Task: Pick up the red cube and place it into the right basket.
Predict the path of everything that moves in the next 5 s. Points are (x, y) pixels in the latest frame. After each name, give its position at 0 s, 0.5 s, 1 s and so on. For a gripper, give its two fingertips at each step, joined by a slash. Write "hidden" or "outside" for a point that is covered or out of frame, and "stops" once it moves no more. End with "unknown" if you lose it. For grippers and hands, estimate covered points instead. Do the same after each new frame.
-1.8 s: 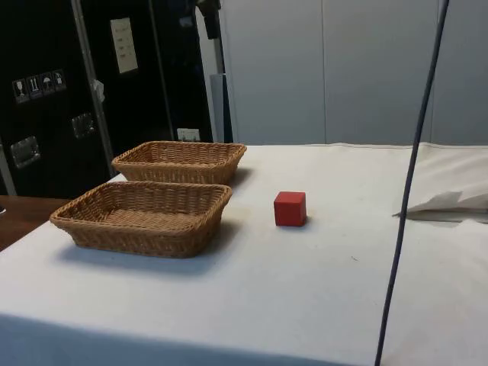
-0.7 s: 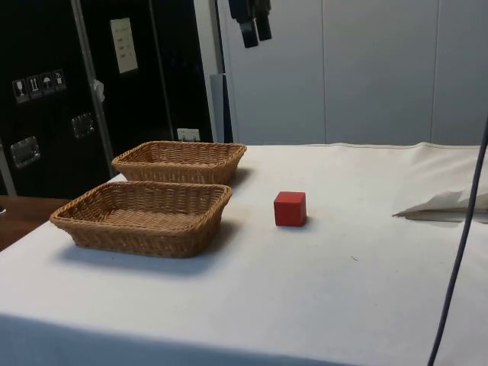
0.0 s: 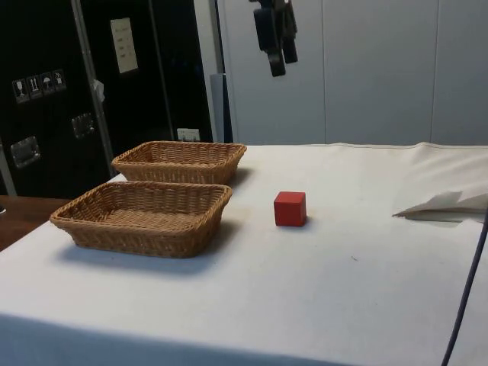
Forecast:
red cube: (290, 209) (290, 209) (290, 209) (290, 209) (290, 209) (290, 209) (290, 209) (290, 209) (290, 209) (289, 206) (287, 193)
black robot gripper: (278, 73)/(291, 60) (290, 109)/(305, 94) (286, 124)/(300, 107) (282, 143)/(295, 126) (278, 162)/(290, 145) (278, 180)/(291, 162) (279, 194)/(291, 175) (282, 204)/(295, 182) (285, 208)/(298, 183) (284, 215)/(297, 192) (281, 202)/(293, 182)

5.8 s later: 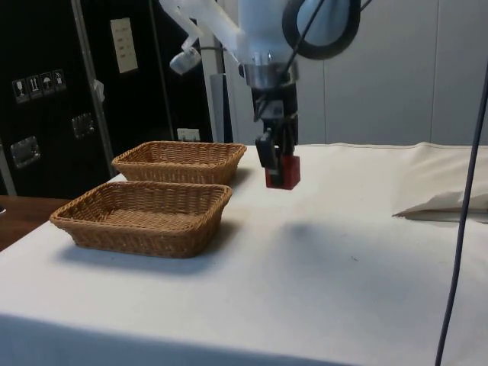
red cube: (283, 172) (265, 151) (246, 126) (232, 114) (217, 102) (207, 111) (198, 123) (196, 132) (194, 149) (196, 156) (196, 161)
black robot gripper: (277, 181)/(287, 165) (258, 159)/(271, 144) (239, 133)/(252, 120) (225, 121)/(238, 108) (210, 109)/(223, 96) (199, 118)/(213, 106) (191, 130)/(204, 119) (188, 139)/(203, 128) (188, 155)/(201, 144) (188, 162)/(202, 150) (186, 164)/(205, 150)

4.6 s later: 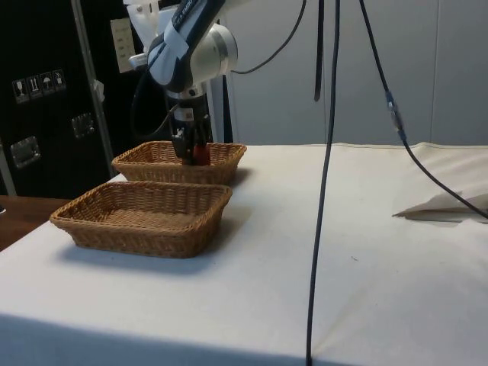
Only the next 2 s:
black robot gripper: (188, 163)/(202, 152) (185, 165)/(205, 149) (183, 143)/(204, 129) (180, 121)/(202, 108) (178, 103)/(201, 91)

